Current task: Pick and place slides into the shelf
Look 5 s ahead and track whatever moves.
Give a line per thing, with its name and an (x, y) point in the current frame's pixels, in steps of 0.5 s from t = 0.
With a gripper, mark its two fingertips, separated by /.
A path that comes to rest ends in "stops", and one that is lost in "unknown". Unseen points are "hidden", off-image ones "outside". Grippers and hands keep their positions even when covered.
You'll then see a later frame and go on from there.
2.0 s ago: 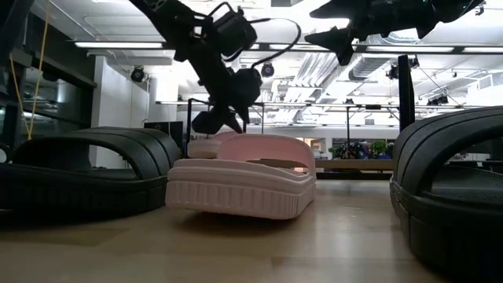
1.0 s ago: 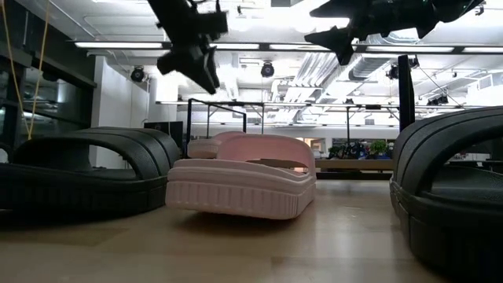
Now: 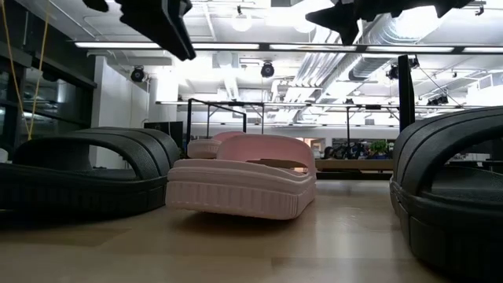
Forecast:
robot's left gripper: (194, 60)/(188, 61) (180, 27)/(176, 25) (182, 9)/(177, 5) (172, 7)/outside (163, 2)/outside stops
robot's right gripper: outside/(304, 15) outside/(311, 16) outside/(317, 5) outside/(311, 11) (275, 32)/(280, 37) (246, 50)/(253, 47) (266, 80)/(272, 68) (269, 117)/(273, 99) (269, 148)/(275, 128) (264, 151)/(271, 131) (266, 166)/(273, 143)

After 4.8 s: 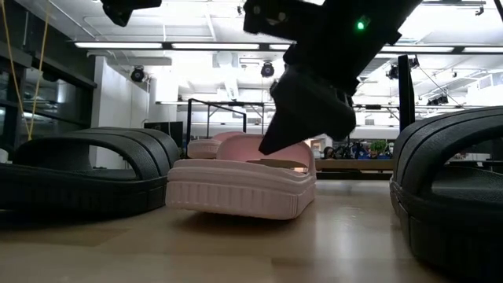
pink slide sandal: (242, 176) (246, 175) (249, 174) (251, 162) (250, 117) (267, 114) (275, 127) (274, 120) (279, 95) (288, 58) (301, 38)
robot's right gripper: (262, 152)/(271, 132) (265, 168)/(273, 145) (267, 161)/(270, 154) (267, 160)/(267, 160) (263, 112)/(263, 112) (278, 107)/(278, 107) (285, 116)/(285, 116) (283, 108)/(283, 108) (279, 85)/(279, 84) (289, 57)/(289, 57) (314, 34)/(314, 34)

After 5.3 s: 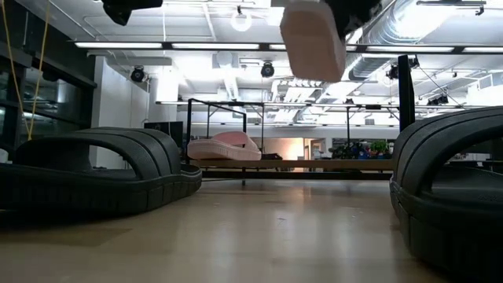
pink slide sandal: (313, 42) (296, 81) (281, 110) (271, 126) (266, 135) (262, 142) (261, 141) (261, 141) (260, 143) (255, 145) (244, 146)
pink slide sandal: (225, 147) (225, 147) (225, 147) (225, 147) (225, 147) (224, 147) (221, 147) (219, 147) (219, 147) (215, 147) (207, 147)
black-framed wooden shelf: (301, 145) (301, 145) (301, 145) (301, 145) (301, 145) (301, 145) (298, 145) (297, 145) (297, 145) (293, 145) (284, 146)
robot's right gripper: (320, 50)/(320, 50) (306, 85)/(306, 85) (294, 109)/(294, 109) (281, 127)/(281, 127) (277, 130)/(277, 130) (269, 136)/(269, 136) (269, 134)/(269, 134) (274, 134)/(274, 134) (275, 128)/(275, 128) (263, 141)/(263, 141) (253, 137)/(253, 137)

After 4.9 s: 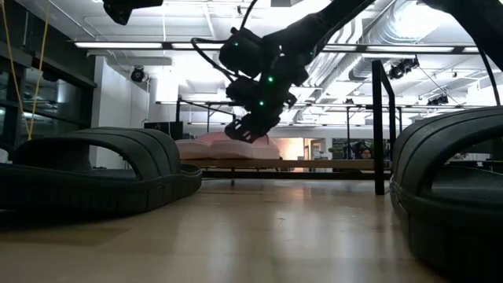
robot's left gripper: (162, 2)/outside (162, 2)/outside (162, 2)/outside (162, 2)/outside (162, 2)/outside (162, 2)/outside (162, 3)/outside (162, 3)/outside (157, 8)/outside outside (112, 11)/outside
robot's right gripper: (254, 137)/(254, 137) (254, 139)/(254, 139) (251, 142)/(252, 141) (247, 143)/(254, 138) (244, 143)/(252, 137) (227, 124)/(235, 120) (234, 124)/(242, 120) (224, 121)/(231, 117) (227, 115)/(234, 114) (212, 77)/(221, 81) (198, 63)/(208, 70)

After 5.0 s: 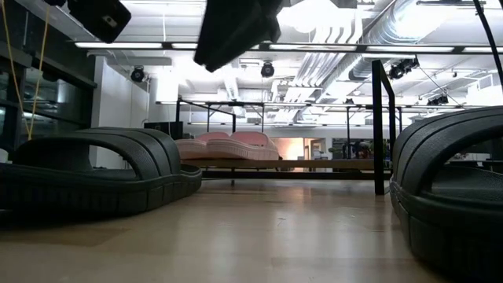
robot's left gripper: (112, 11)/outside (116, 16)/outside (116, 16)/outside (116, 16)/outside (121, 19)/(105, 5) stops
robot's right gripper: (198, 63)/(208, 70) (166, 77)/(174, 87) (160, 90)/(167, 102) (151, 97)/(158, 109) (150, 108)/(156, 119) (145, 127)/(152, 137) (139, 123)/(146, 136) (134, 137)/(141, 151) (131, 133)/(138, 148) (136, 142)/(137, 142) (135, 140)/(135, 140)

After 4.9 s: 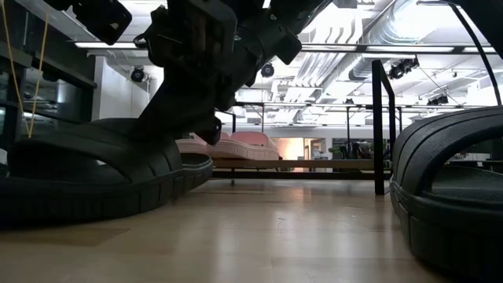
black slide sandal: (97, 171) (96, 168) (106, 153) (116, 137) (126, 122) (170, 62) (211, 14) (233, 13) (256, 13) (281, 7) (305, 2)
robot's right gripper: (136, 142)/(136, 142) (130, 136)/(130, 136) (130, 135)/(131, 136) (139, 114)/(139, 114) (153, 79)/(154, 80) (189, 6)/(189, 7) outside outside outside outside outside

